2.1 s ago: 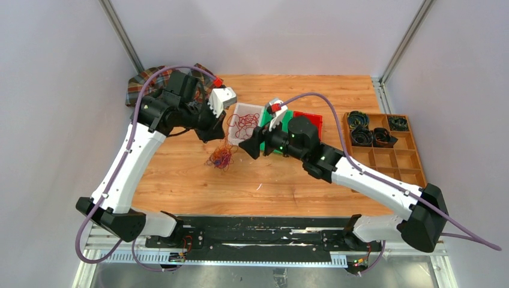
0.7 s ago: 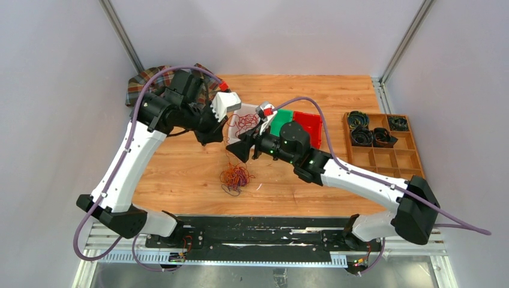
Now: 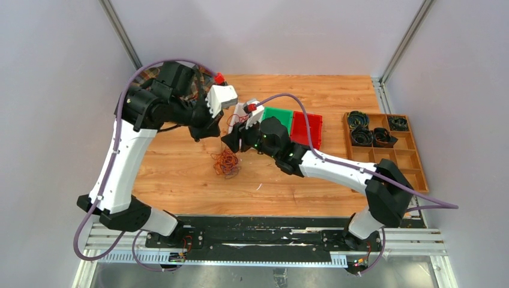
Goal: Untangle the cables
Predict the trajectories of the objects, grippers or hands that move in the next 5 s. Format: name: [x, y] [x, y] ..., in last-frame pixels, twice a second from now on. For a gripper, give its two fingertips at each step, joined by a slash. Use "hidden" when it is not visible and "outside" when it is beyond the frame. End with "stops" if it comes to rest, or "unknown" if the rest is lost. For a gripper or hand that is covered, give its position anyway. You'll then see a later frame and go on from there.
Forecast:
orange cable: [226, 159] [227, 148] [219, 125] [203, 74] [221, 106] [224, 107] [240, 103] [264, 106] [272, 127] [275, 137] [275, 138]
red cable: [227, 163] [232, 169] [237, 175] [240, 176] stops
purple cable: [227, 164] [232, 170] [238, 174] [242, 175] stops
orange cable: [227, 164] [234, 170] [240, 176] [243, 177] stops
robot's left gripper: [220, 134]/[220, 134] [218, 117]/[218, 117] [187, 69]/[187, 69] [183, 70]/[183, 70] [206, 103]/[206, 103] [213, 110]/[213, 110] [216, 117]/[219, 123] [208, 119]/[222, 143] [207, 122]/[220, 146] stops
robot's right gripper: [222, 138]/[231, 132] [217, 148]/[226, 143] [226, 165]/[234, 161] [228, 153]/[242, 145] [224, 144]/[237, 128] [216, 134]/[231, 119] [237, 120]/[237, 120] [270, 125]/[271, 125] [270, 135]/[270, 135] [276, 138]/[276, 139] [268, 127]/[279, 129]

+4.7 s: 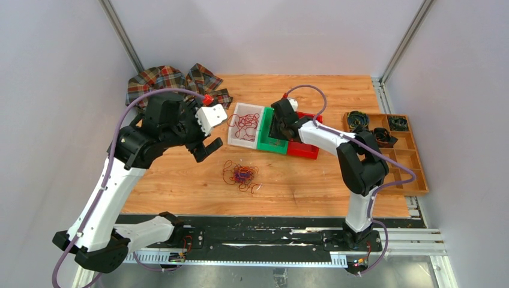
red cable: [241, 176] [241, 176] [241, 176] [241, 176] [241, 174] [241, 168] [241, 161] [240, 153] [232, 129] [222, 111] [202, 99]
purple cable: [243, 175] [243, 175] [243, 175] [243, 175] [243, 174] [244, 174] [247, 172] [250, 171] [254, 170] [255, 171] [249, 172]
orange cable: [244, 177] [244, 177] [244, 177] [244, 177] [245, 177] [247, 176] [250, 176] [253, 176] [257, 177] [258, 178] [254, 178]
robot's left gripper: [205, 122]/[218, 147] [204, 122]/[217, 148] [216, 153]/[223, 174] [222, 166]/[228, 177] [226, 168]/[226, 168] [226, 153]/[226, 153] [229, 147]/[229, 147] [227, 132]/[227, 132] [214, 93]/[214, 93] [185, 57]/[185, 57] outside
robot's right gripper: [271, 134]/[277, 135] [272, 126]/[282, 128] [273, 143]/[287, 141] [284, 158]/[294, 156] [283, 159]/[290, 157] [254, 157]/[267, 150] [229, 155]/[240, 146] [221, 157]/[230, 150] [227, 170]/[236, 165] [234, 177]/[243, 172] [236, 172]/[248, 165]

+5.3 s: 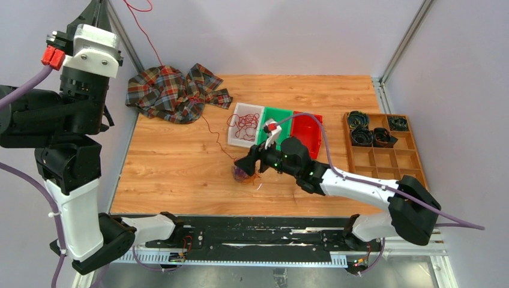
red cable: [188, 97] [182, 94] [201, 108] [222, 131] [221, 167] [222, 165] [224, 165] [224, 165] [224, 165] [223, 165] [218, 164]
purple cable: [241, 172] [232, 174] [229, 172] [231, 170] [239, 176] [235, 183] [235, 184] stops
orange cable: [248, 177] [238, 177] [235, 175] [236, 175] [244, 182] [239, 187] stops
robot's left gripper: outside [127, 3]/[127, 3] [144, 26]/[144, 26] [181, 100]/[182, 100] [205, 149]/[209, 154] [217, 145]/[218, 157] [224, 149]/[223, 160] [220, 150]/[219, 160] [225, 148]/[224, 158] [228, 151]/[228, 156] [225, 138]/[225, 138]
robot's right gripper: [235, 163]/[247, 154] [212, 173]/[221, 159] [213, 156]/[214, 154] [224, 139]/[225, 139] [226, 147]/[227, 147] [222, 159]/[223, 158] [221, 167]/[221, 166] [223, 166]/[223, 165] [222, 170]/[222, 170] [220, 170]/[220, 170] [216, 162]/[216, 160]

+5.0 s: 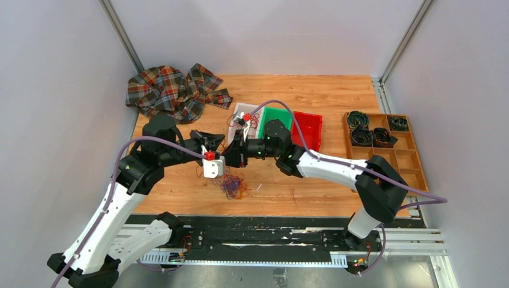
red cable: [218, 165] [219, 146] [216, 129] [203, 95] [201, 86] [217, 91] [234, 97] [244, 101] [247, 105] [242, 110] [245, 123]
robot's left gripper: [225, 137]/[225, 137] [213, 113]/[213, 113] [201, 60]/[201, 60] [170, 7]/[170, 7] outside [186, 7]/[186, 7] [222, 48]/[222, 48] [243, 52]/[243, 52] [249, 53]/[249, 53] [243, 58]/[243, 58] [245, 77]/[245, 77]
robot's right gripper: [215, 162]/[216, 160] [213, 162]/[214, 161] [226, 174]/[229, 171] [229, 174]/[232, 172] [239, 177]/[239, 176] [235, 158]/[245, 148] [255, 144]/[267, 137] [274, 143]/[286, 140] [277, 150]/[289, 146] [281, 152]/[292, 150] [283, 155]/[294, 153]

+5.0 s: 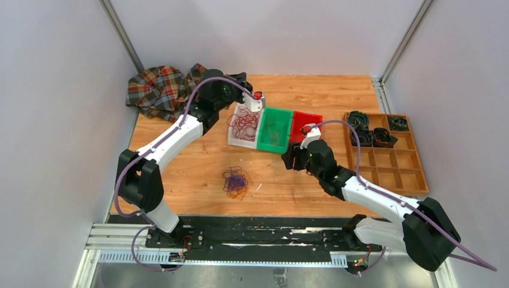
robot's left gripper: [245, 75]/[245, 75] [243, 93]/[243, 93] [242, 99]/[242, 99] [247, 114]/[247, 114] [252, 106]/[251, 114] [249, 99]/[246, 118] [248, 101]/[248, 120] [233, 130]/[232, 152] [237, 147]/[236, 165] [237, 155]/[237, 166] [232, 151]/[229, 166]

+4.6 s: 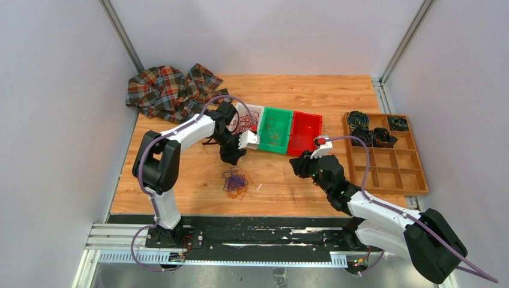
purple cable: [235, 181] [235, 181] [235, 181] [235, 181] [235, 180] [234, 179] [234, 174] [233, 172] [230, 162] [227, 151] [216, 121]
robot's left gripper: [237, 157]/[237, 165] [232, 149]/[228, 165] [234, 159]/[231, 171] [238, 160]/[237, 167] [236, 165]/[236, 169] [238, 162]/[238, 162] [228, 147]/[228, 147] [223, 141]/[223, 141] [221, 115]/[221, 115] [208, 93]/[208, 93] [179, 28]/[179, 28]
robot's right gripper: [291, 159]/[296, 159] [291, 159]/[295, 159] [291, 159]/[295, 158] [291, 159]/[295, 158] [291, 159]/[295, 158] [288, 159]/[298, 158] [256, 153]/[270, 144] [227, 156]/[239, 145] [223, 158]/[231, 151] [224, 164]/[229, 160] [228, 171]/[235, 167]

